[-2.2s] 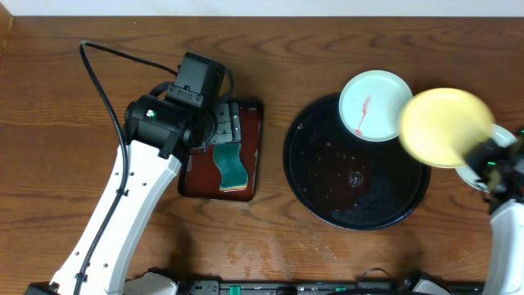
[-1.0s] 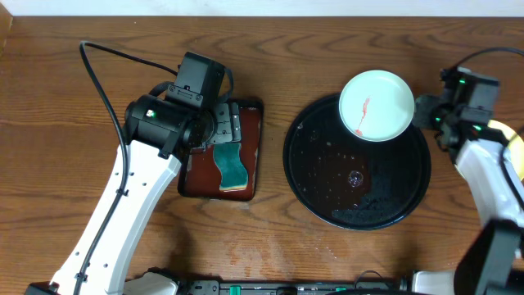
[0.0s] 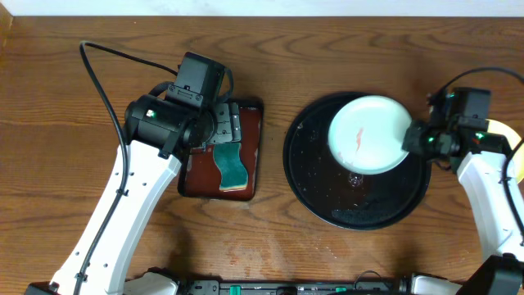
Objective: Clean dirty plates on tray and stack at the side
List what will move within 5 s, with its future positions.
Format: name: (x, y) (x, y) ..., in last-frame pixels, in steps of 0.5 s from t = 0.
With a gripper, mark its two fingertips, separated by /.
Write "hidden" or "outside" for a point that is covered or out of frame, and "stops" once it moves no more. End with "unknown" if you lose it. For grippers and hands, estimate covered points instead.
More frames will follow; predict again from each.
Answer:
pale mint plate: (370, 134) (356, 156) (348, 170) (348, 170) (348, 170) (348, 170) (347, 170) (345, 170) stops
green and yellow sponge: (230, 166) (230, 166) (231, 166) (233, 166) (234, 163) (235, 161) (278, 166) (331, 174) (326, 165) (343, 167) (344, 176)
robot's left gripper: (194, 124)/(233, 122) (194, 124)/(233, 122) (200, 139)/(233, 135) (227, 164)/(237, 162) (232, 160)/(233, 160) (233, 158)/(235, 158) (292, 139)/(293, 139) (344, 169)/(346, 170) (311, 156)/(312, 157) (342, 157)/(344, 158) (343, 174)/(345, 174)
robot's right gripper: (413, 132)/(413, 132) (383, 168)/(385, 169) (372, 150)/(386, 151) (372, 154)/(384, 154) (388, 158)/(397, 159) (394, 165)/(406, 170) (378, 170)/(378, 170) stops

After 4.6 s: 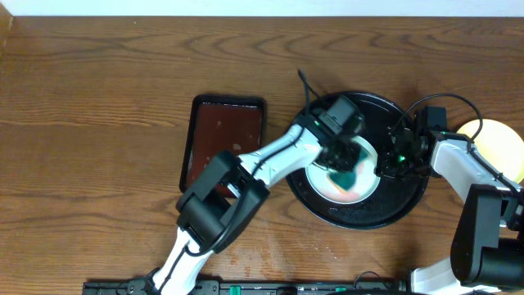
pale mint plate: (342, 168) (342, 168) (342, 166) (343, 166) (344, 166) (344, 166) (337, 166) (341, 158) (347, 149) (352, 147) (358, 149)
green and yellow sponge: (348, 169) (341, 175) (331, 162) (340, 164) (329, 167) (276, 138) (235, 148) (226, 152) stops
robot's left gripper: (352, 164)/(354, 165) (334, 171)/(335, 171) (325, 151)/(327, 152) (354, 167)/(356, 167) (334, 170)/(335, 171) (282, 120)/(284, 121) (225, 138)/(227, 137) (212, 138)/(234, 136) (203, 132)/(238, 128) stops
robot's right gripper: (377, 171)/(377, 171) (377, 172)/(377, 172) (376, 172)/(376, 172) (378, 172)/(378, 172) (378, 172)/(378, 172) (377, 171)/(379, 171) (371, 165)/(371, 165) (387, 143)/(387, 143) (381, 140)/(381, 140) (373, 141)/(373, 141) (376, 138)/(376, 138)

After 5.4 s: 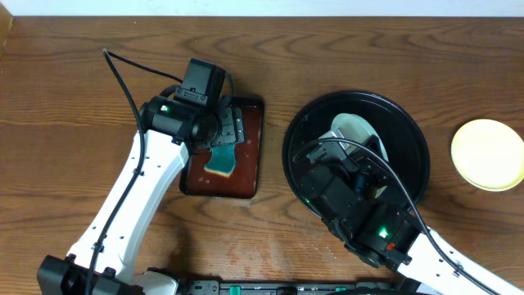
pale mint plate: (358, 152) (358, 152) (364, 146) (387, 139) (418, 175) (439, 196) (443, 200) (443, 200) (443, 200) (448, 192) (471, 162)
robot's right gripper: (374, 138)/(374, 138) (374, 138)/(374, 138) (379, 137)/(379, 137) (404, 132)/(404, 132) (469, 134)/(469, 134) (458, 176)/(470, 190) (440, 191)/(452, 205) (450, 214)/(459, 229) (456, 228)/(463, 245) (455, 235)/(455, 235) (500, 200)/(500, 200)

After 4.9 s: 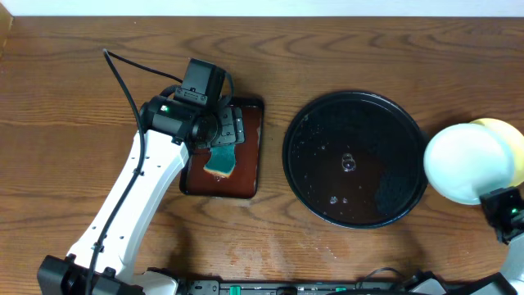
pale mint plate: (469, 163) (477, 160) (486, 156) (494, 152) stops
robot's left gripper: (203, 132)/(238, 128) (203, 132)/(238, 128) (203, 132)/(238, 128) (203, 132)/(238, 128) (203, 132)/(238, 128) (203, 132)/(238, 128) (203, 132)/(238, 128) (203, 133)/(238, 129) (149, 122)/(186, 112) (129, 173)/(161, 161) (137, 174)/(167, 163)
robot's right gripper: (490, 199)/(490, 199) (509, 194)/(510, 205) (454, 128)/(463, 137) (321, 173)/(348, 159) (351, 162)/(394, 138) (365, 178)/(410, 163) (361, 176)/(405, 163) stops

